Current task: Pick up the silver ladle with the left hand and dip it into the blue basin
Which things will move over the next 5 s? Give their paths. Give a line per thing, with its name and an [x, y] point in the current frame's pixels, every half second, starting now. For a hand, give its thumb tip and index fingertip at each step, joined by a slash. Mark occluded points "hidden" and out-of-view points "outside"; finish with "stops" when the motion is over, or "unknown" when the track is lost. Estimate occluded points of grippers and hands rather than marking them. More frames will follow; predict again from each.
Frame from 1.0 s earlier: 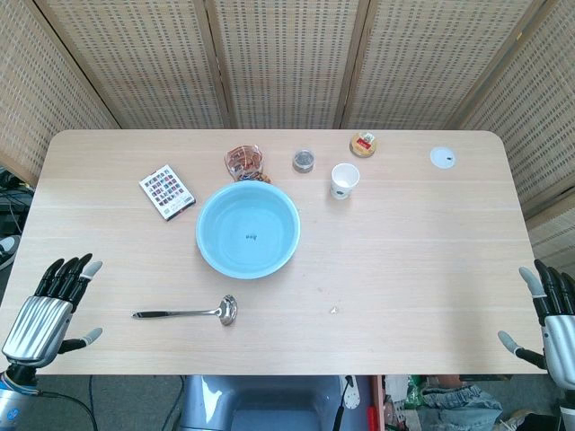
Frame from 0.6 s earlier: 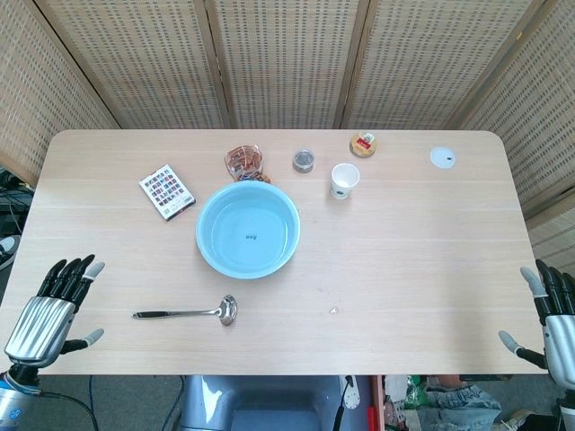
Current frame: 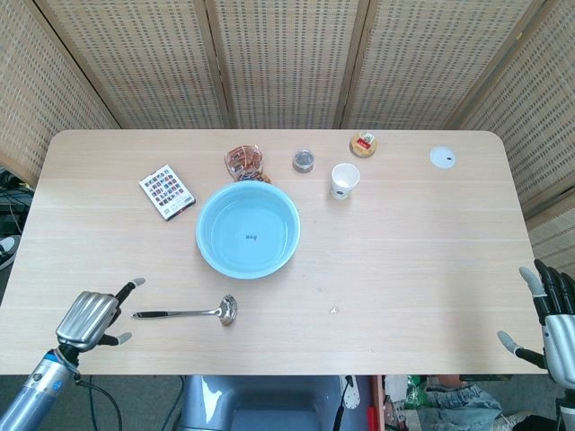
silver ladle with black handle: [187, 312] [187, 312] [187, 312] [187, 312] [188, 314] [189, 310] [189, 292] [199, 272] [215, 238] [220, 215] [229, 220]
left robot hand: [130, 335]/[144, 280] [144, 329]/[153, 298] [151, 325]/[157, 306] [160, 320]/[164, 308] [163, 318]/[166, 310] [163, 310]/[166, 303] [161, 293]/[163, 286] [169, 271]/[171, 263] [183, 233]/[185, 225] [191, 207]/[193, 201] [205, 211]/[207, 203]
right robot hand: [499, 332]/[520, 268] [500, 331]/[523, 267] [501, 331]/[525, 267] [501, 333]/[525, 267] [501, 333]/[525, 267] [501, 333]/[523, 267] [499, 333]/[520, 267] [497, 331]/[519, 265] [501, 327]/[523, 262] [509, 323]/[535, 259] [513, 322]/[540, 258]

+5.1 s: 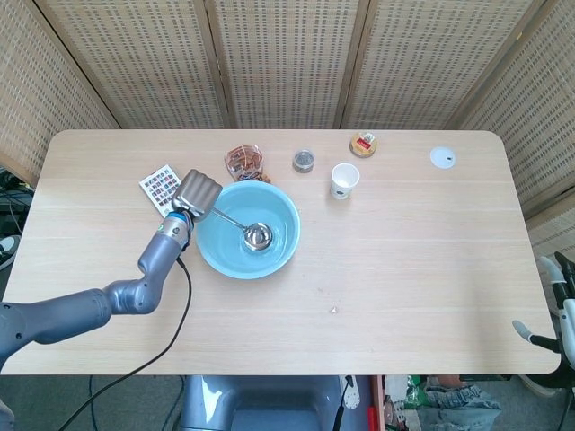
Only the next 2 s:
left robot hand: [208, 212]/[210, 204] [219, 219]/[223, 212] [222, 218]/[226, 210] [217, 212]/[220, 204] [208, 205]/[211, 197]

